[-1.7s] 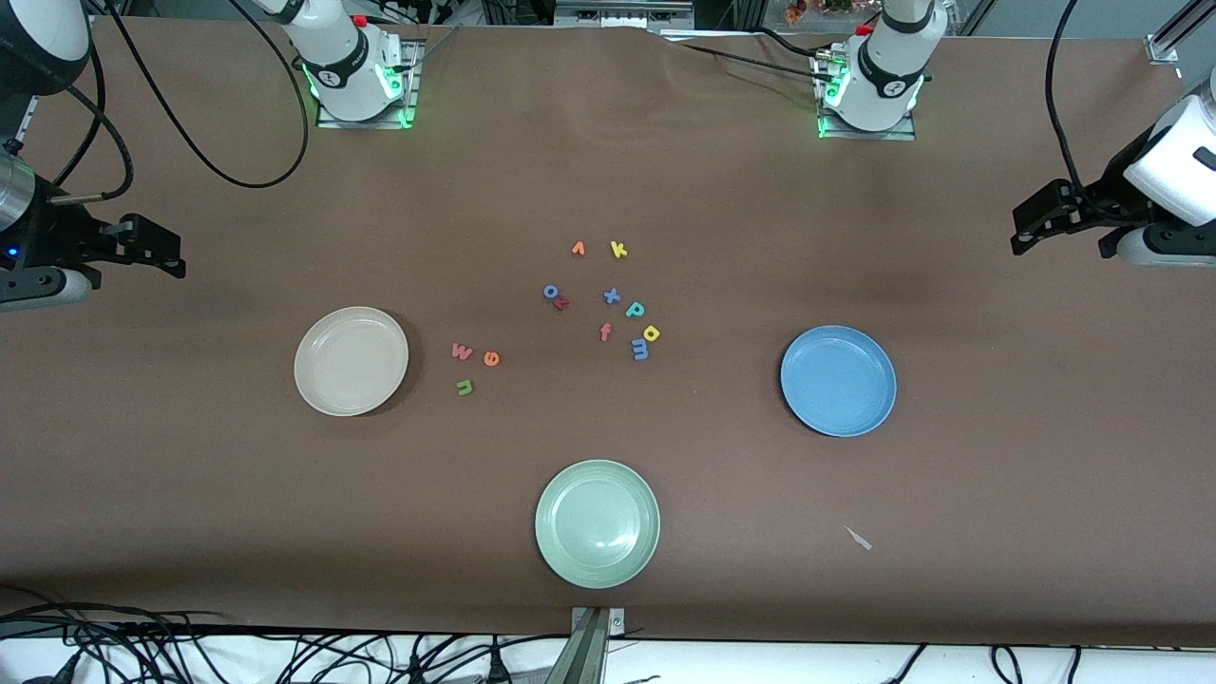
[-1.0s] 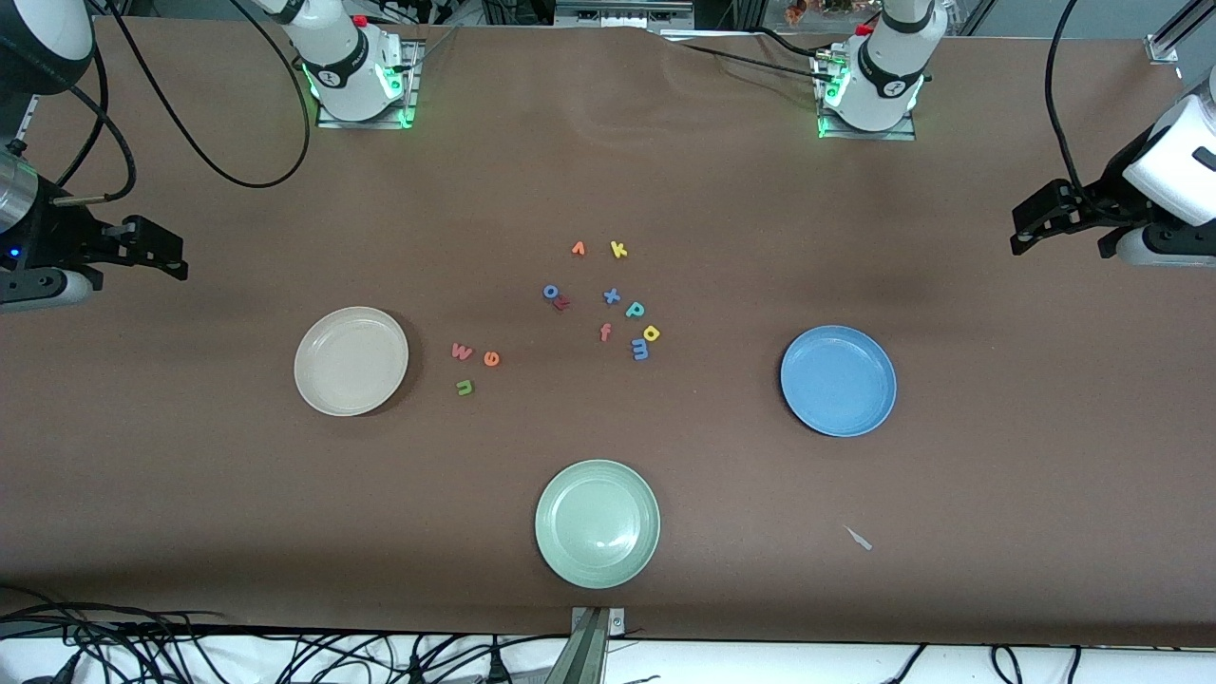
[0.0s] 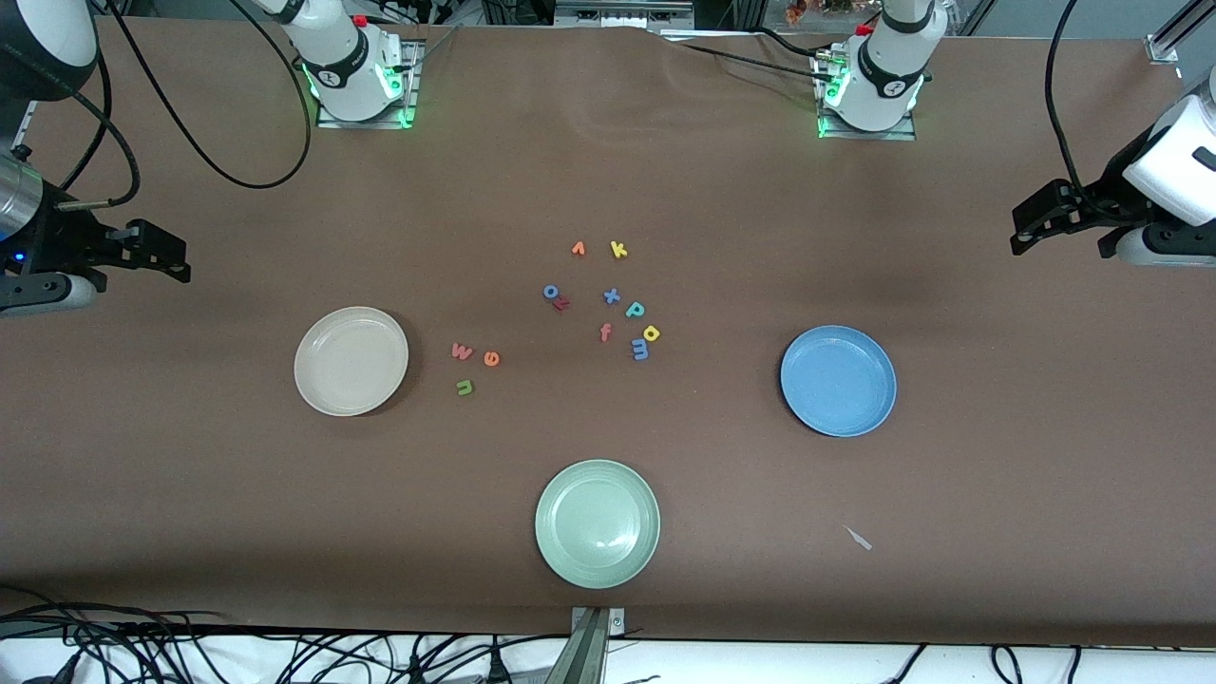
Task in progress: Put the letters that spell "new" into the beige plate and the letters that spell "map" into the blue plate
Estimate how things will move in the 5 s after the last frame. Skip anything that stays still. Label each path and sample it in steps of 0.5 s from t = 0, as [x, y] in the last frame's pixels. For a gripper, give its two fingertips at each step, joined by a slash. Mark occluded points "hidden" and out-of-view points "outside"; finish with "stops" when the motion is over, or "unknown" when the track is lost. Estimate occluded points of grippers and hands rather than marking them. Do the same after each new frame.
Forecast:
robot's right gripper: [109, 284]/[185, 275] [112, 286]/[188, 277] [119, 289]/[194, 280] [121, 290]/[196, 280] [142, 291]/[217, 279] [146, 291]/[221, 278] [146, 291]/[221, 278] [146, 291]/[220, 278] [145, 291]/[221, 278] [143, 291]/[218, 279] [136, 295]/[212, 283]

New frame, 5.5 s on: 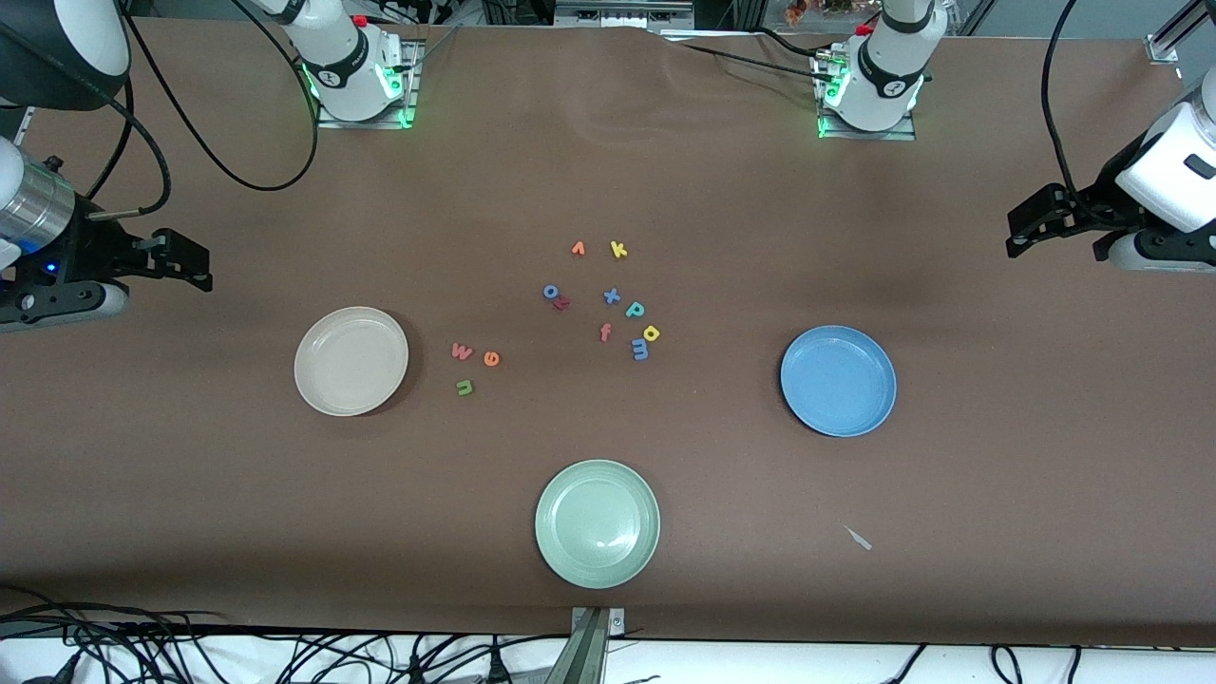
robot's left gripper: [1009, 251]/[1089, 254] [1009, 251]/[1089, 254] [1009, 251]/[1089, 254] [1009, 251]/[1089, 254] [1009, 251]/[1089, 254] [1009, 251]/[1089, 254] [1009, 251]/[1089, 254] [1009, 251]/[1089, 254] [979, 253]/[1057, 259] [861, 285]/[925, 303] [830, 344]/[886, 361]
robot's right gripper: [131, 295]/[206, 284] [123, 298]/[199, 287] [122, 299]/[198, 288] [124, 299]/[199, 289] [134, 300]/[209, 288] [149, 308]/[223, 296] [169, 322]/[241, 309] [239, 343]/[304, 338] [325, 364]/[382, 366] [377, 371]/[426, 386] [420, 356]/[465, 377]

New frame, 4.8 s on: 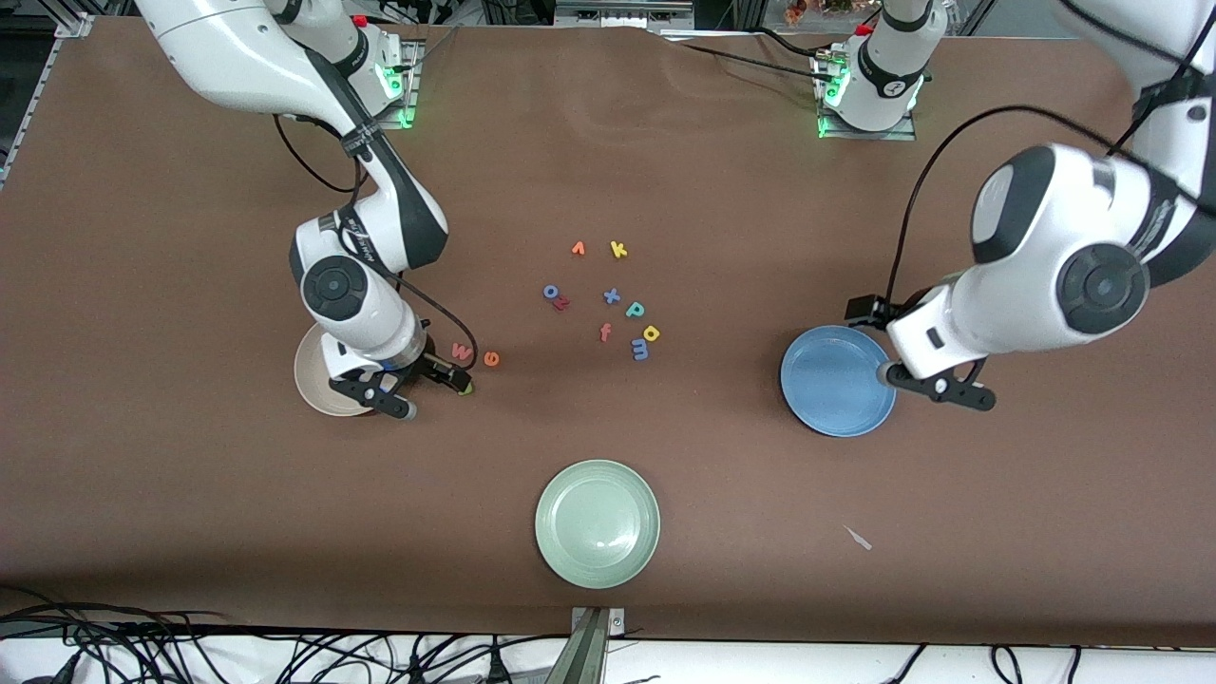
robot's left gripper: [852, 321]/[912, 338] [819, 357]/[874, 374] [825, 363]/[881, 380] [829, 371]/[885, 387] [773, 351]/[828, 364] [683, 336]/[736, 340] [631, 300]/[676, 305] [625, 309]/[669, 313] [628, 311]/[672, 315] [622, 303]/[662, 307] [619, 305]/[654, 309]
robot's right gripper: [410, 364]/[456, 384] [427, 344]/[470, 366] [436, 339]/[478, 360] [439, 342]/[479, 362] [440, 342]/[478, 360] [446, 346]/[473, 359] [449, 350]/[466, 358] [386, 360]/[404, 366] [347, 361]/[376, 368] [391, 362]/[427, 375] [442, 374]/[475, 390]

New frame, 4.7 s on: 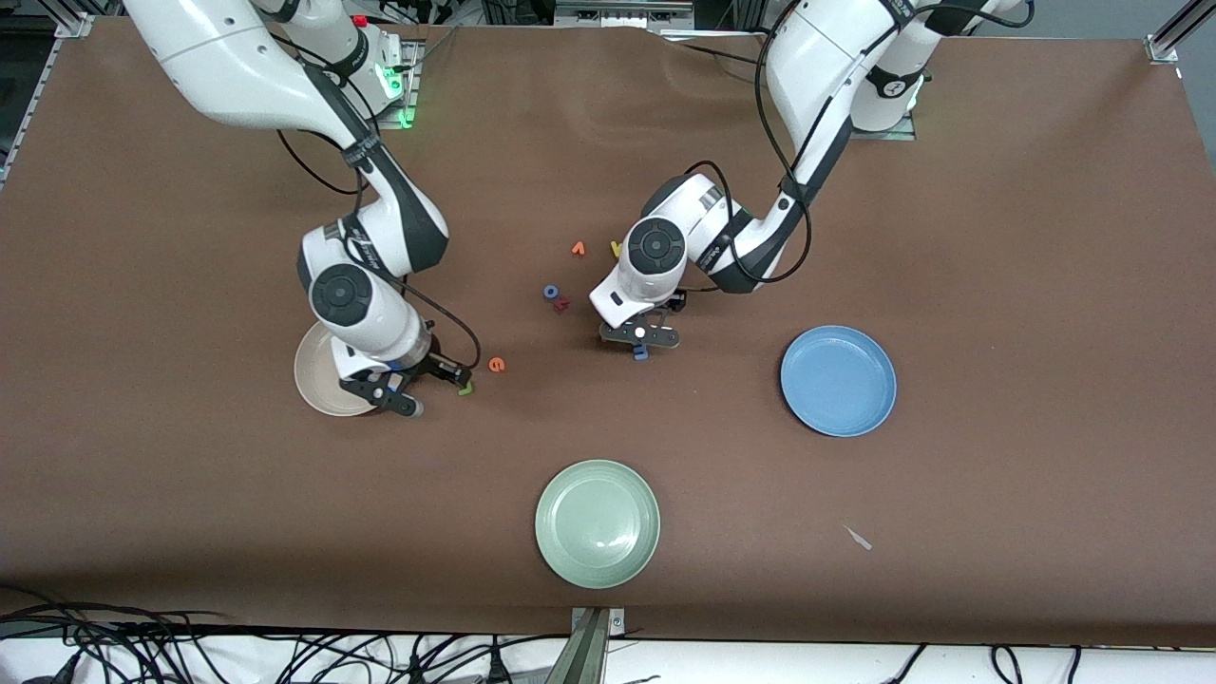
green letter n: [464, 388] hidden hidden hidden hidden hidden [350, 361] hidden [350, 361] [350, 361] hidden
robot's left gripper: [618, 301]/[657, 306] [619, 306]/[654, 311] [626, 308]/[642, 311] [652, 307]/[667, 309] [730, 347]/[746, 347] [801, 361]/[817, 363] [823, 367]/[840, 371] [799, 366]/[848, 382] [719, 343]/[769, 356] [713, 347]/[765, 360] [708, 343]/[759, 357]
robot's right gripper: [425, 365]/[459, 380] [446, 378]/[478, 394] [451, 383]/[478, 396] [458, 388]/[472, 394] [405, 383]/[421, 388] [327, 362]/[344, 364] [354, 359]/[386, 367] [458, 348]/[489, 363] [480, 351]/[510, 366] [483, 356]/[511, 368] [491, 363]/[504, 369]

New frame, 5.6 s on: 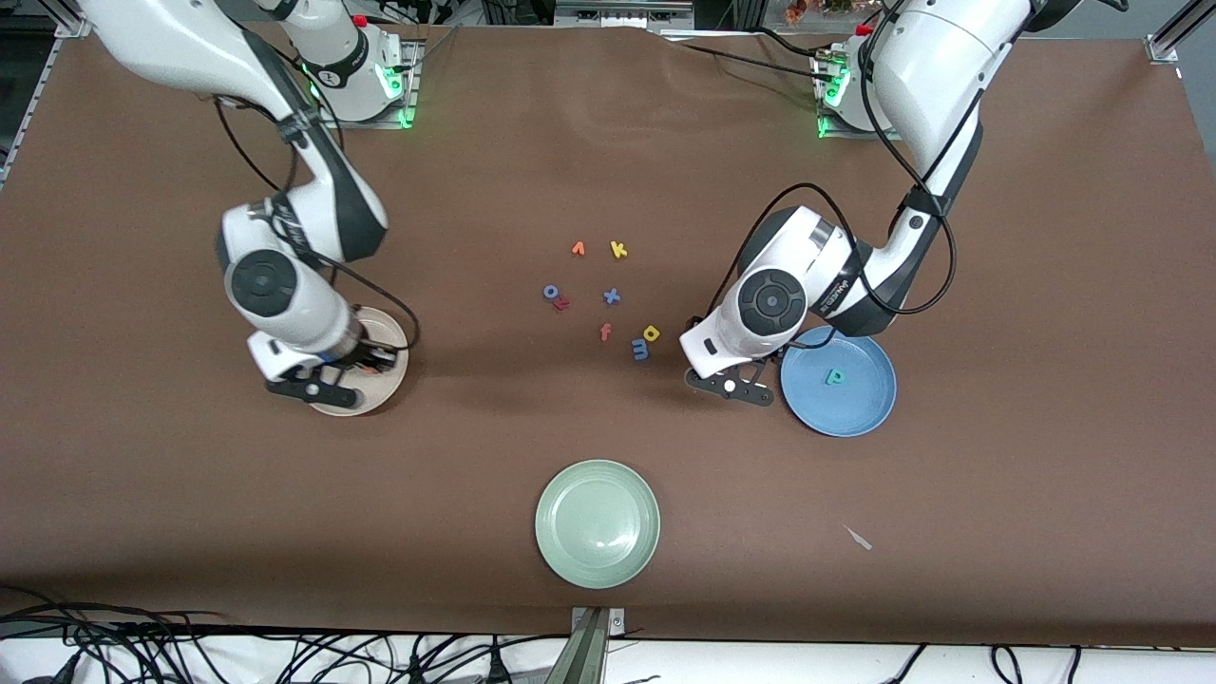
robot's left gripper: [701, 339]/[753, 353] [699, 338]/[751, 352] [702, 344]/[753, 357] [686, 345]/[737, 360] [679, 358]/[730, 373] [656, 348]/[704, 366] [621, 313]/[660, 338] [635, 322]/[665, 343] [653, 334]/[664, 342] [743, 346]/[756, 355] [800, 375]/[817, 387]
robot's right gripper: [364, 363]/[381, 366] [350, 326]/[369, 329] [316, 324]/[367, 333] [266, 303]/[327, 311] [207, 300]/[269, 303] [202, 296]/[265, 299] [175, 271]/[240, 276] [169, 270]/[236, 273] [149, 286]/[218, 289] [148, 294]/[219, 297] [152, 297]/[223, 300]

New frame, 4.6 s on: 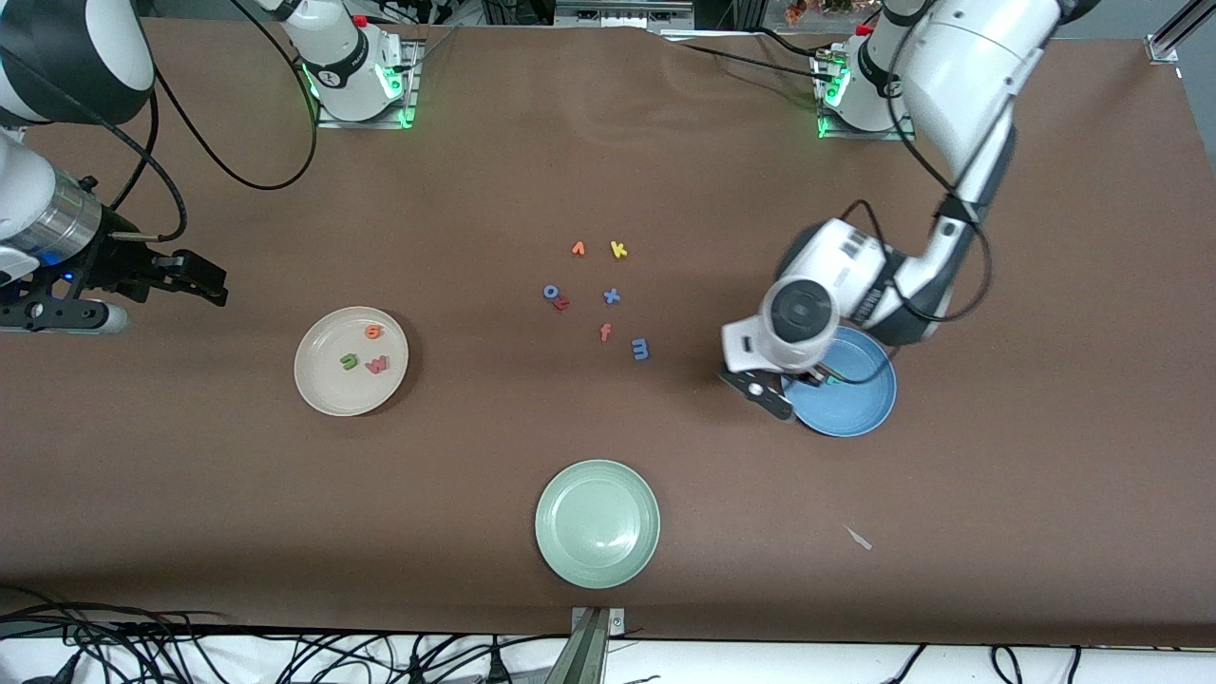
robot's left gripper: [775, 360]/[787, 368] [792, 372]/[816, 389] [729, 355]/[775, 380] [649, 337]/[699, 343] [608, 349]/[653, 351] [626, 355]/[641, 356] [638, 351]/[652, 352] [756, 375]/[771, 379] [836, 384]/[850, 391] [848, 396]/[870, 409] [857, 407]/[915, 436]

